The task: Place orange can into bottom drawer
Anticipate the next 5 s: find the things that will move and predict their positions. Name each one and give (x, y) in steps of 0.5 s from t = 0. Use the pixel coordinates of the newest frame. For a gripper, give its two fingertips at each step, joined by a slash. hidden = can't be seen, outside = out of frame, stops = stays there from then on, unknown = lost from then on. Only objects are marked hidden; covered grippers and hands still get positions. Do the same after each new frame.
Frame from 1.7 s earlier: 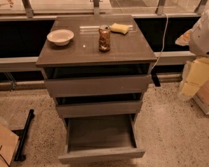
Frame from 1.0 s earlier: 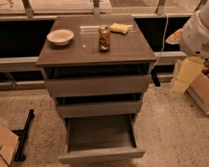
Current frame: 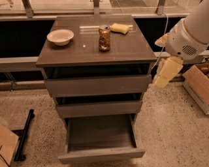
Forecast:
robot gripper with yellow fingers: (154, 89)/(156, 43) (132, 80)/(141, 40) (120, 72)/(133, 36) (112, 64)/(128, 32) (104, 56)/(122, 28) (95, 46)/(112, 26) (92, 41)/(109, 26) (92, 39)/(107, 26) (95, 37)/(106, 28) (98, 36)/(105, 29) (99, 39)/(105, 31)

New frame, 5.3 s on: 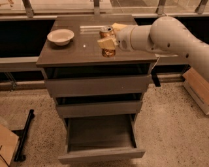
orange can: (108, 42) (103, 61) (102, 78) (108, 93) (108, 99) (107, 102) (107, 109) (110, 115) (111, 119) (110, 123) (110, 128)
robot gripper with yellow fingers: (98, 42)/(105, 33) (94, 62)/(101, 52) (94, 81)/(100, 69) (101, 95)/(107, 85) (102, 102)/(107, 91) (101, 105)/(105, 95) (102, 112)/(105, 101) (104, 118)/(108, 107) (105, 122)/(109, 112) (105, 126)/(108, 116) (105, 130)/(108, 121)

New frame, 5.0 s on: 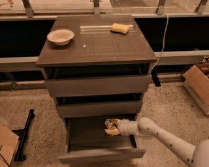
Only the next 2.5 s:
orange can: (110, 128) (111, 131) (109, 132) (107, 132) stops
robot gripper with yellow fingers: (105, 130)/(108, 121) (106, 134)/(109, 125) (104, 135)/(107, 125) (102, 135)/(106, 126) stops

